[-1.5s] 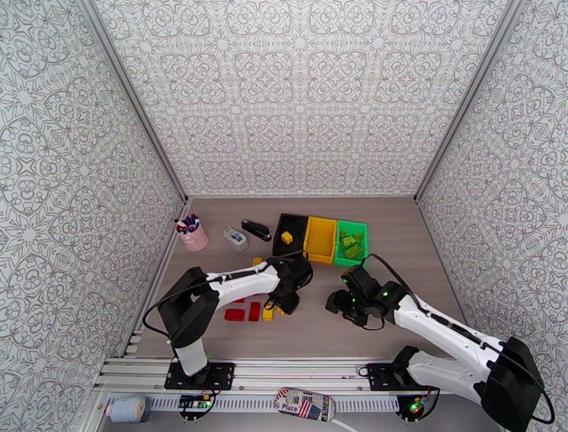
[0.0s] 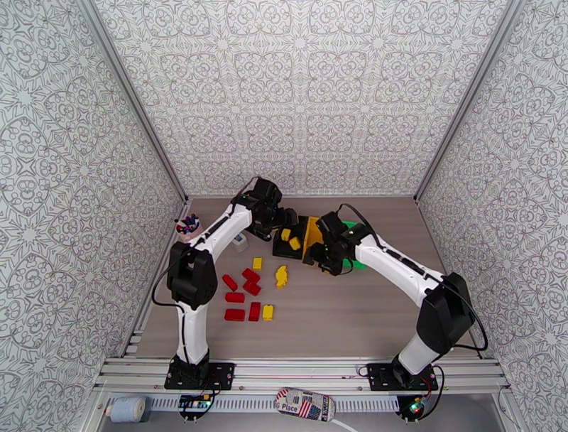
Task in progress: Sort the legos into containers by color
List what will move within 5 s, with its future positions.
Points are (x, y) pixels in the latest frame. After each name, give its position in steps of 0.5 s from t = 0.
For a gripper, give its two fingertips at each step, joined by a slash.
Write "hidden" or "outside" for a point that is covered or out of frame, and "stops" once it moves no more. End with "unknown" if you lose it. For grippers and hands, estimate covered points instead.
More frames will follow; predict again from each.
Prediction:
yellow lego brick: (268, 312) (268, 312) (268, 312) (268, 312) (268, 312) (270, 302) (275, 277) (283, 244) (293, 231) stops
left gripper: (278, 228)/(295, 226) (266, 261)/(285, 260) (254, 295)/(275, 294) (253, 306)/(274, 307) (255, 313)/(275, 313) (259, 306)/(277, 306) (266, 279)/(280, 278) (272, 244)/(286, 240) (269, 232)/(286, 225) (258, 243)/(277, 237) (246, 256)/(267, 253)
right gripper: (308, 263)/(326, 271) (301, 274)/(320, 281) (293, 286)/(314, 291) (296, 295)/(317, 299) (302, 303)/(322, 307) (302, 301)/(322, 306) (295, 285)/(314, 291) (296, 261)/(313, 269) (302, 257)/(318, 266) (296, 268)/(314, 275) (281, 280)/(301, 283)

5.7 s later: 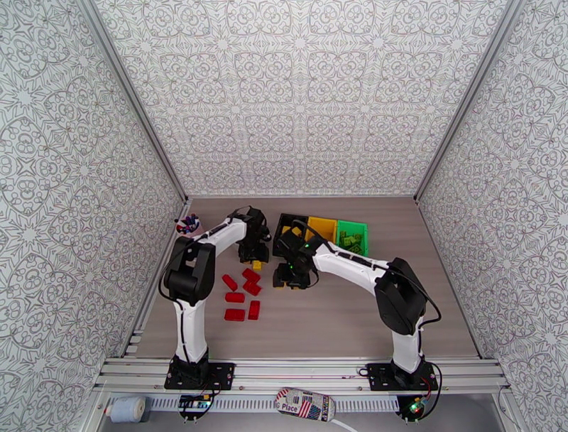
flat yellow lego brick: (257, 263) (257, 264) (259, 250) (271, 226) (289, 236) (296, 244) (296, 244) hidden hidden hidden (296, 244)
long yellow lego brick: hidden (280, 279) (280, 279) (280, 279) (280, 279) (280, 279) (280, 279) (281, 279) (281, 280) (283, 281) (283, 267)
left gripper: (246, 263)/(265, 262) (250, 265)/(264, 264) (252, 252)/(266, 249) (264, 228)/(276, 225) (275, 220)/(290, 217) (274, 239)/(292, 237) (267, 271)/(287, 272) (268, 283)/(288, 285) (274, 283)/(294, 284) (277, 282)/(292, 283) (276, 269)/(288, 269)
right gripper: (278, 286)/(297, 288) (281, 284)/(301, 286) (284, 265)/(304, 270) (297, 245)/(314, 252) (309, 247)/(325, 256) (312, 259)/(329, 268) (310, 274)/(328, 282) (311, 281)/(330, 289) (314, 283)/(333, 292) (315, 284)/(334, 292) (304, 272)/(322, 280)

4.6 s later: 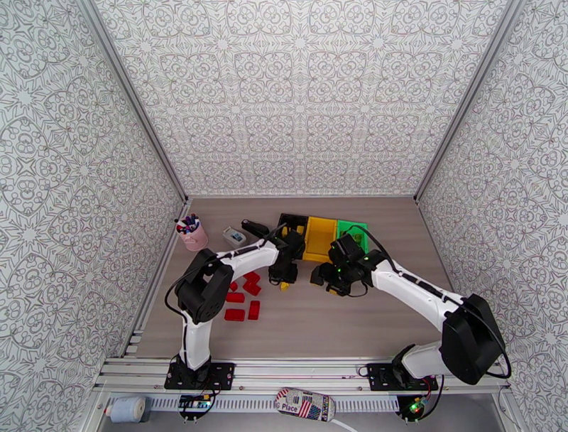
long yellow lego brick: (284, 282) (282, 263) (286, 239) (291, 237) (290, 237) (291, 236) hidden (291, 236) stops
curved yellow lego brick: hidden (284, 268) (284, 268) (284, 268) (284, 268) (284, 268) (283, 268) (283, 267) (284, 255) (287, 236) (287, 233)
left gripper: (278, 282)/(291, 283) (275, 266)/(288, 266) (277, 232)/(293, 231) (273, 235)/(291, 235) (264, 262)/(283, 264) (269, 270)/(288, 275) (274, 270)/(288, 274) (276, 269)/(287, 271) (276, 254)/(289, 256) (277, 231)/(294, 232) (258, 253)/(278, 252)
right gripper: (315, 284)/(334, 292) (301, 269)/(319, 277) (301, 256)/(318, 265) (306, 262)/(324, 270) (307, 269)/(325, 277) (312, 280)/(330, 289) (318, 283)/(336, 293) (314, 280)/(332, 290) (309, 269)/(326, 278) (306, 253)/(323, 262) (293, 260)/(312, 266)

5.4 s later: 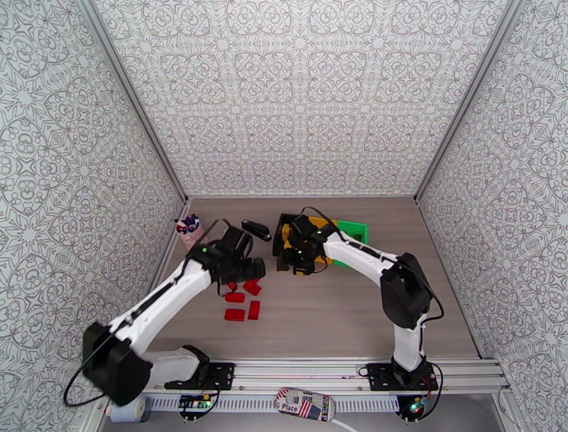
red lego brick: (254, 310) hidden hidden hidden hidden (262, 308) (290, 277) (316, 251) (322, 238) hidden (321, 236)
left gripper: (239, 281)/(261, 276) (237, 319)/(261, 313) (239, 333)/(263, 328) (244, 326)/(265, 323) (249, 318)/(267, 316) (255, 309)/(269, 308) (283, 277)/(295, 275) (300, 249)/(316, 244) (291, 247)/(309, 242) (252, 280)/(273, 274) (231, 308)/(255, 296)
right gripper: (281, 270)/(301, 273) (279, 289)/(300, 290) (287, 297)/(308, 298) (292, 296)/(313, 297) (298, 292)/(318, 295) (304, 289)/(324, 294) (324, 279)/(342, 288) (334, 278)/(351, 288) (334, 278)/(351, 289) (304, 279)/(323, 285) (292, 286)/(312, 291)

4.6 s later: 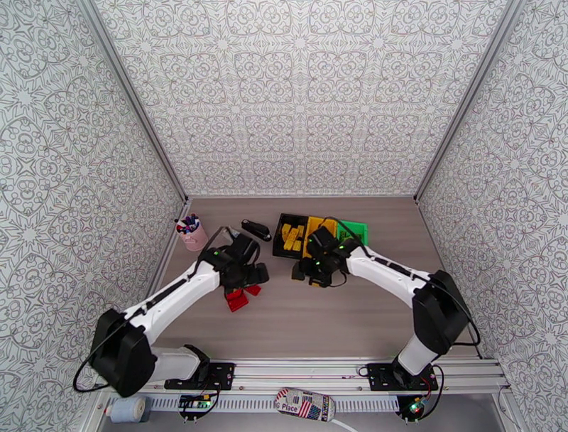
red lego brick: (238, 304) (238, 304) (238, 304) (238, 304) (256, 290) (286, 266) (315, 242) (319, 247) (319, 247) hidden hidden
left gripper: (244, 287)/(265, 281) (228, 313)/(252, 300) (229, 313)/(251, 299) (230, 310)/(250, 298) (248, 293)/(266, 283) (278, 266)/(295, 258) (307, 239)/(323, 233) (297, 242)/(316, 236) (259, 258)/(279, 252) (222, 281)/(244, 267) (218, 286)/(238, 272)
right gripper: (296, 279)/(316, 284) (291, 288)/(311, 292) (292, 288)/(311, 292) (293, 288)/(312, 292) (303, 286)/(322, 292) (319, 284)/(337, 292) (335, 281)/(353, 292) (334, 279)/(352, 290) (311, 272)/(329, 280) (279, 273)/(299, 276) (279, 282)/(298, 284)

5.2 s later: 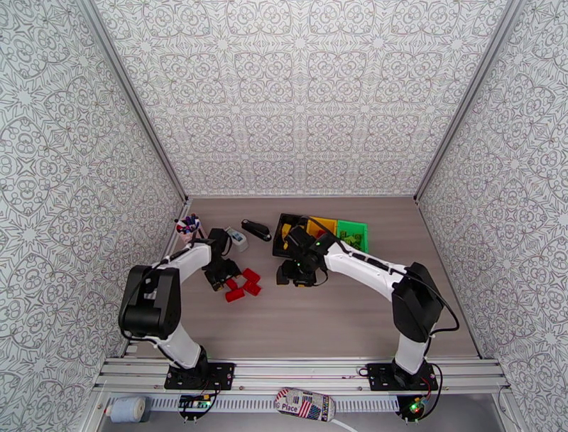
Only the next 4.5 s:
red lego brick: (230, 282) (227, 279) (262, 265) (298, 250) (325, 240) (326, 243) (326, 243) hidden hidden hidden
left gripper: (219, 287)/(238, 274) (222, 281)/(233, 272) (253, 263)/(266, 254) (284, 245)/(298, 236) (310, 230)/(327, 221) (279, 239)/(297, 232) (227, 281)/(251, 267) (235, 280)/(257, 266) (247, 276)/(267, 265) (249, 277)/(264, 272)
right gripper: (281, 284)/(301, 285) (293, 285)/(311, 288) (310, 285)/(328, 290) (326, 284)/(344, 292) (340, 284)/(358, 294) (331, 283)/(349, 292) (290, 283)/(310, 287) (287, 282)/(306, 285) (294, 281)/(313, 285) (303, 279)/(322, 284)

